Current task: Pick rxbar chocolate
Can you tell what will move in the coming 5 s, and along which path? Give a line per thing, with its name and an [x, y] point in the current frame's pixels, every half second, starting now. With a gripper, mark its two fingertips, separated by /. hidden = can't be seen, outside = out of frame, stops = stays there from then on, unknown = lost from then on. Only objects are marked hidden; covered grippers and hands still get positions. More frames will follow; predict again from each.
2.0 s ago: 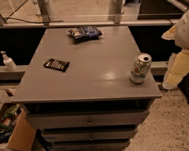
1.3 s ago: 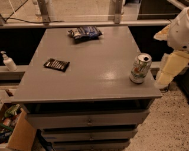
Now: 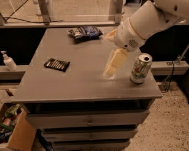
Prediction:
robot gripper: [107, 76]/[104, 38] [99, 76]/[97, 38] [93, 75]/[91, 39] [87, 74]/[85, 40] [82, 73]/[79, 41] [76, 74]/[74, 43] [70, 76]/[68, 46] [65, 76]/[64, 48] [64, 74]/[65, 51] [65, 66]/[65, 56] [67, 60]/[66, 58]

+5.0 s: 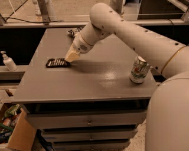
black rxbar chocolate bar: [58, 63] [59, 62] [59, 62] [59, 62] [59, 62] [59, 62] [59, 62] [59, 62] [58, 63] [59, 60] [61, 53]
robot gripper: [67, 60]/[66, 58] [69, 58]/[67, 56] [69, 58]/[68, 55] [69, 60]/[69, 54] [69, 63]/[70, 53] [67, 69]/[72, 47] [66, 72]/[71, 47] [65, 70]/[70, 51] [65, 68]/[67, 57] [66, 64]/[67, 56] [68, 58]/[69, 50]

